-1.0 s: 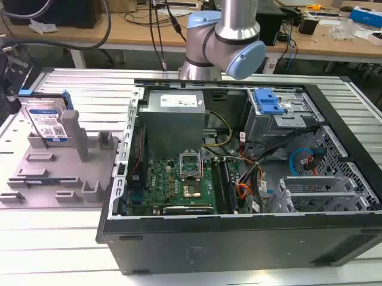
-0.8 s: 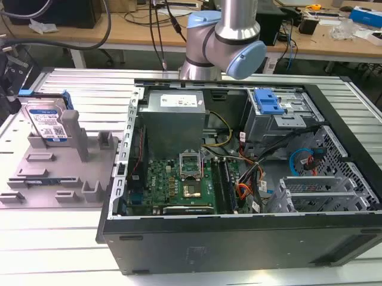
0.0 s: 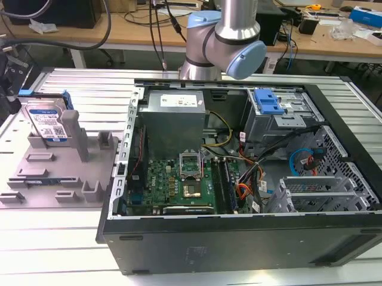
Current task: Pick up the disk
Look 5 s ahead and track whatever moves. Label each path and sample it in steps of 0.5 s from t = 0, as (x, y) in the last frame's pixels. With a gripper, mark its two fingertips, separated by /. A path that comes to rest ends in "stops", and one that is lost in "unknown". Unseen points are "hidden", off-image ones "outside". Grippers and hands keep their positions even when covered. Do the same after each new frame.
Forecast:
black robot gripper: (14, 112)/(0, 111) (16, 111)/(0, 111) (18, 111)/(0, 112) (20, 110)/(0, 112) (22, 109)/(0, 113) (24, 108)/(0, 114) (25, 107)/(0, 114) (26, 106)/(0, 115) (26, 105)/(0, 116) (25, 105)/(0, 118) (24, 105)/(0, 120)

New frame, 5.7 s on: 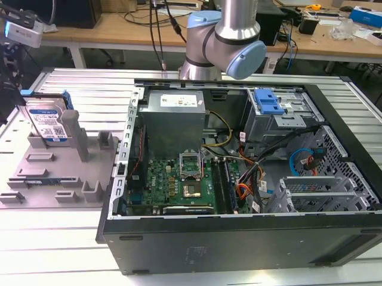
black robot gripper: (22, 105)/(2, 123) (21, 107)/(6, 125) (21, 108)/(7, 126) (22, 106)/(9, 125) (27, 98)/(14, 116) (32, 90)/(21, 106) (33, 84)/(23, 99) (27, 83)/(17, 96) stops

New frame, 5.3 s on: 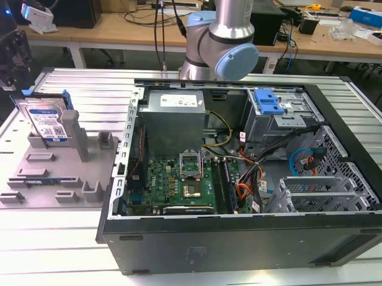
black robot gripper: (27, 84)/(18, 98) (29, 85)/(19, 100) (30, 87)/(21, 102) (32, 90)/(23, 105) (33, 91)/(24, 107) (34, 93)/(25, 109) (34, 94)/(26, 110) (35, 95)/(27, 112) (35, 98)/(28, 112) (34, 102)/(30, 112) (33, 103)/(30, 111)

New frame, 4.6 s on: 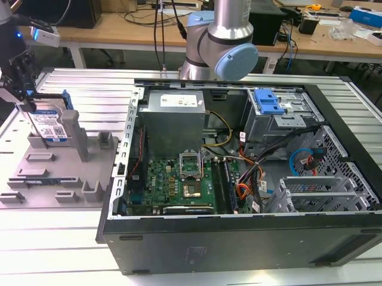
hard disk in blue caddy: (51, 120) (50, 119) (50, 118) (50, 118) (50, 117) (47, 112) (43, 103) (38, 94) (33, 84) (25, 70) (18, 57)
black robot gripper: (33, 103)/(30, 111) (33, 102)/(30, 111) (33, 102)/(30, 110) (33, 101)/(30, 109) (32, 100)/(29, 109) (29, 94)/(26, 102) (23, 84)/(20, 92) (17, 73)/(14, 82) (10, 62)/(7, 70) (4, 44)/(2, 52) (0, 27)/(0, 35)

